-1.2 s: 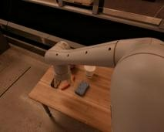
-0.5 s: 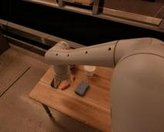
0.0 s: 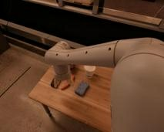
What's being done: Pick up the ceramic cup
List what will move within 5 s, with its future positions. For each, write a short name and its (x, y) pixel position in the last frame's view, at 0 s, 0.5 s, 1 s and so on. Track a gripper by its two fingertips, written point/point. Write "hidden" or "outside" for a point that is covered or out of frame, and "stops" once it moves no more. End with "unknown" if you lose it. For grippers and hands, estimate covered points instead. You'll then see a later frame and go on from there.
robot's right gripper: (57, 87)/(73, 85) (57, 87)/(73, 85) (57, 87)/(73, 85) (57, 81)/(73, 81) (65, 71)/(80, 73) (69, 68)/(83, 71) (73, 63)/(87, 68) (78, 60)/(90, 66) (74, 63)/(87, 68) (80, 68)/(90, 72) (84, 69)/(86, 70)

